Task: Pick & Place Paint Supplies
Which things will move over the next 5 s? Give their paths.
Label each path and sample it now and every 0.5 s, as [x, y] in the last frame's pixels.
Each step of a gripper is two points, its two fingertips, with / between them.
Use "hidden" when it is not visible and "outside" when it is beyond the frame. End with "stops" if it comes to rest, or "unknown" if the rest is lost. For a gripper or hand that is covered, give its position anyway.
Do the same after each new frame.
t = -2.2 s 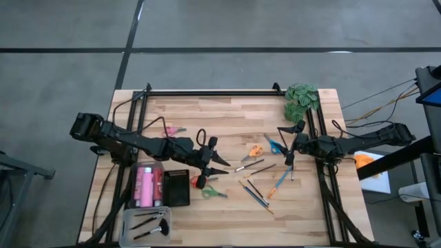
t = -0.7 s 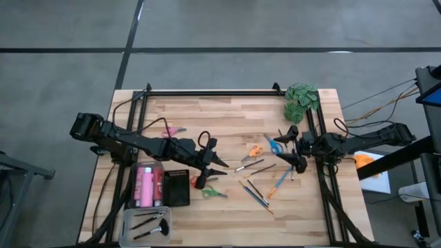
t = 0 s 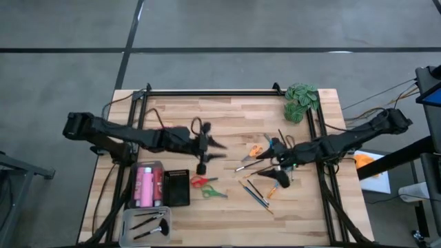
robot's left gripper: [227, 146]/[226, 153] [210, 140]/[210, 146] [210, 142]/[209, 148] [209, 142]/[209, 149] [209, 142]/[209, 148] [209, 142]/[209, 148] [209, 142]/[209, 148] [209, 142]/[209, 148] [209, 142]/[209, 148] [209, 142]/[209, 149] [209, 151]/[208, 158]
robot's right gripper: [257, 174]/[256, 160] [248, 192]/[253, 179] [247, 204]/[253, 190] [247, 208]/[253, 195] [247, 209]/[253, 195] [247, 206]/[254, 194] [250, 202]/[253, 195] [252, 196]/[252, 196] [251, 195]/[251, 195] [245, 186]/[245, 186] [242, 169]/[242, 168]

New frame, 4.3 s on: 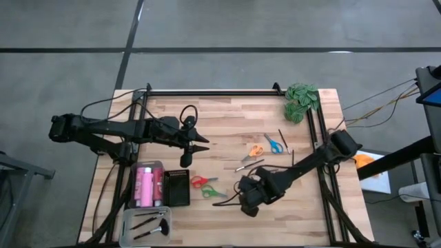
dark blue paintbrush: hidden hidden hidden [230, 172] [222, 167] [222, 168] [215, 167] [208, 166] [209, 165] [209, 164] [208, 161]
robot's left gripper: [209, 142]/[209, 148] [209, 147]/[208, 153] [210, 160]/[208, 166] stops
robot's right gripper: [248, 191]/[248, 191] [243, 174]/[243, 173] [235, 171]/[235, 171] [224, 169]/[225, 169] [219, 168]/[219, 168] [220, 168]/[220, 168] [216, 165]/[216, 164] [207, 164]/[207, 164] [208, 162]/[208, 161] [209, 163]/[209, 163] [210, 160]/[210, 159]

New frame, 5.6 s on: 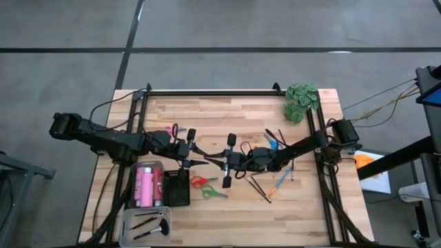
robot's right gripper: [205, 156]/[205, 156] [205, 157]/[205, 157] [205, 157]/[205, 157] [205, 158]/[205, 156] [204, 164]/[206, 152] [207, 171]/[209, 154] [224, 170]/[225, 155] [242, 167]/[247, 152] [260, 161]/[264, 146] [264, 159]/[267, 145] [263, 160]/[267, 146]

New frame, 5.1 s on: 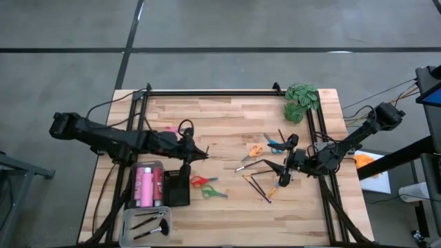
dark blue paintbrush: [206, 154] [195, 158] [183, 168] [175, 188] hidden [150, 215] stops
robot's left gripper: [208, 156]/[208, 157] [195, 163]/[196, 164] [184, 175]/[185, 176] [172, 196]/[173, 196] [160, 220]/[160, 221] [148, 221]/[148, 222] [143, 217]/[143, 219] [145, 218]/[145, 219] [145, 216]/[146, 222] [151, 219]/[152, 224] [182, 196]/[182, 203]

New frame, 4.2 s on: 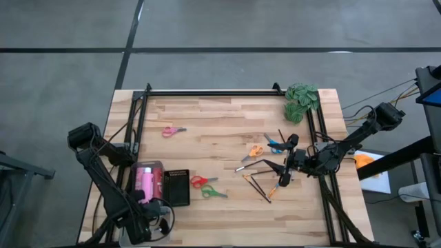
robot's left gripper: [146, 217]/[146, 222] [166, 210]/[166, 216] [188, 192]/[189, 198] [204, 193]/[204, 200] [206, 197]/[205, 203] [202, 178]/[201, 185] stops
robot's right gripper: [263, 160]/[267, 146] [263, 160]/[267, 146] [263, 160]/[267, 146] [263, 160]/[267, 146] [263, 160]/[267, 146] [264, 160]/[267, 146] [262, 160]/[265, 146] [261, 159]/[266, 145] [264, 168]/[268, 155] [264, 179]/[268, 168] [256, 197]/[262, 187]

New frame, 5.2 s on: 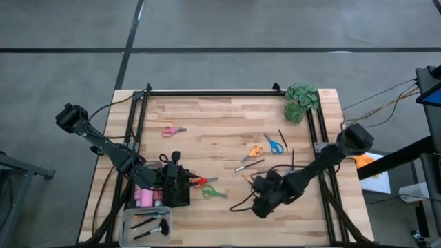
short black paintbrush: hidden hidden [260, 190] [260, 191] [260, 192] [260, 192] [260, 192] hidden hidden [243, 187] [235, 184]
light blue paintbrush with orange bristles: [280, 182] hidden hidden hidden hidden hidden hidden [283, 169] stops
robot's right gripper: [253, 200]/[259, 189] [252, 197]/[257, 186] [249, 201]/[254, 190] [250, 195]/[255, 184] [253, 192]/[259, 181] [254, 194]/[260, 183] [254, 192]/[258, 186] [256, 189]/[256, 188] [255, 189]/[255, 189] [247, 189]/[247, 188] [232, 184]/[232, 183]

